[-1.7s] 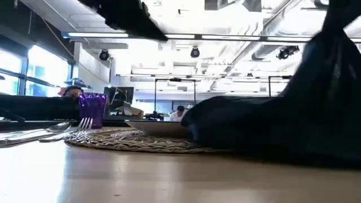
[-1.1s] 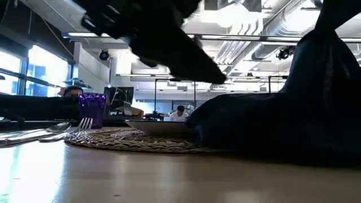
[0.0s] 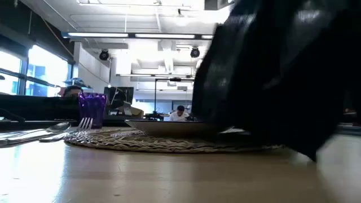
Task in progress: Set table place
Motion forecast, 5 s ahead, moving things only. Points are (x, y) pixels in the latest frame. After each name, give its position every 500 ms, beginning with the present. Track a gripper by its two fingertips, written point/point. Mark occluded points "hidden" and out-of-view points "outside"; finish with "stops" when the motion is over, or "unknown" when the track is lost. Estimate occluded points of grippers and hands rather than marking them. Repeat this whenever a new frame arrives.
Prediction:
dark blue cloth napkin: (276, 65) (281, 42) (265, 41) (210, 89) (233, 96) (235, 100) (237, 103) stops
left gripper: outside outside outside outside (186, 53)/(186, 48) (212, 99)/(222, 93) (231, 132)/(247, 125) (224, 124)/(235, 119) (217, 116)/(222, 112) (214, 130)/(227, 124) (210, 108)/(219, 103)
right gripper: outside outside outside outside (242, 11)/(247, 12) (248, 25)/(253, 25) (252, 34)/(257, 35) (253, 31)/(258, 32) (254, 28)/(259, 29) stops

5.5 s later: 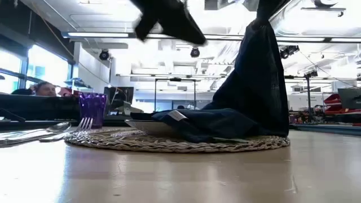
dark blue cloth napkin: (240, 100) (240, 100) (240, 100) (240, 100) (240, 100) (240, 100) (239, 99) (237, 96) (232, 92) (219, 74) (203, 56)
left gripper: (202, 45)/(206, 41) (212, 85)/(217, 81) (222, 116)/(233, 107) (219, 118)/(225, 115) (224, 124)/(232, 119) (228, 129)/(240, 123) (228, 120)/(240, 115) (225, 102)/(233, 98) (223, 87)/(228, 84) outside outside

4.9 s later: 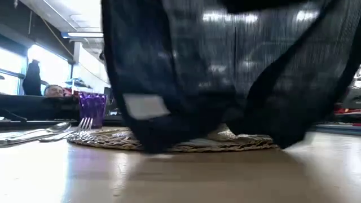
dark blue cloth napkin: (226, 56) (143, 65) (171, 107) (153, 91) (188, 116) (195, 124) (186, 129) (181, 130) (180, 140) stops
left gripper: outside outside (127, 29)/(130, 27) (130, 31)/(134, 29) (134, 55)/(137, 53) (135, 72)/(138, 70) (132, 77)/(134, 75) (130, 77)/(132, 76) (127, 84)/(130, 82) (131, 77)/(134, 76) (134, 78)/(136, 76)
right gripper: outside outside (278, 58)/(283, 59) outside (271, 76)/(275, 77) (315, 119)/(321, 119) (279, 81)/(285, 95) (330, 126)/(340, 132) outside (306, 109)/(311, 110) (290, 126)/(305, 125)

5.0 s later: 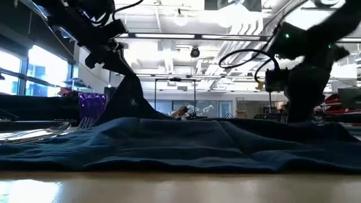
dark blue cloth napkin: (180, 141) (183, 138) (185, 136) (186, 134) (187, 134) (190, 129) (191, 122) (192, 114) (193, 113) (192, 115) (192, 117)
left gripper: (134, 78)/(136, 76) (135, 75)/(137, 74) (136, 73)/(138, 71) (136, 72)/(139, 70) (136, 72)/(139, 70) (137, 71)/(139, 69) (137, 68)/(140, 67) (138, 66)/(140, 64) (133, 65)/(135, 63) (124, 65)/(126, 63) (115, 65)/(117, 63)
right gripper: (290, 126)/(305, 125) (289, 118)/(300, 118) (287, 111)/(296, 111) (284, 104)/(290, 105) (279, 96)/(285, 97) (275, 86)/(281, 87) (271, 81)/(276, 82) (267, 76)/(272, 77) (272, 77)/(277, 78) (283, 81)/(288, 82) (294, 86)/(298, 87)

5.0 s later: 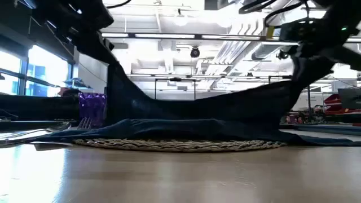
dark blue cloth napkin: (192, 117) (194, 119) (196, 120) (197, 121) (201, 126) (203, 130) (203, 131) (204, 131) (207, 133) (205, 133) (204, 134)
left gripper: (115, 65)/(117, 63) (99, 77)/(102, 75) (83, 89)/(87, 87) (68, 101)/(72, 99) (57, 113)/(63, 111) (48, 123)/(55, 121) (47, 94)/(65, 95) (86, 99)/(91, 97) (99, 130)/(106, 128) (112, 124)/(118, 122) (127, 120)/(131, 119)
right gripper: (294, 86)/(298, 87) (309, 91)/(314, 92) (324, 96)/(330, 97) (340, 101)/(345, 103) (351, 112)/(354, 113) (359, 120)/(360, 121) outside (339, 116)/(346, 117) (347, 135)/(351, 137) (299, 126)/(304, 127) (268, 104)/(272, 106)

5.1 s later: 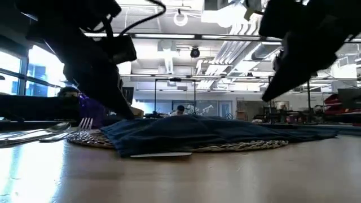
dark blue cloth napkin: (204, 134) (202, 133) (203, 134) (204, 135) (204, 135) (204, 135) (203, 135) (204, 136) (200, 134) (193, 129) (189, 127)
left gripper: (130, 120)/(134, 118) (121, 100)/(125, 99) (120, 109)/(124, 108) (118, 119)/(124, 116) (116, 124)/(122, 122) (114, 123)/(120, 121) (112, 123)/(117, 121) (110, 126)/(118, 124) (113, 115)/(122, 111) (118, 93)/(130, 87) (121, 80)/(134, 72)
right gripper: (262, 99)/(266, 101) (263, 121)/(268, 122) (264, 121)/(268, 122) (264, 121)/(269, 122) (264, 118)/(269, 120) (263, 112)/(268, 115) (262, 107)/(267, 110) (263, 105)/(268, 109) (247, 98)/(254, 102) (222, 85)/(231, 91) (206, 77)/(218, 85)

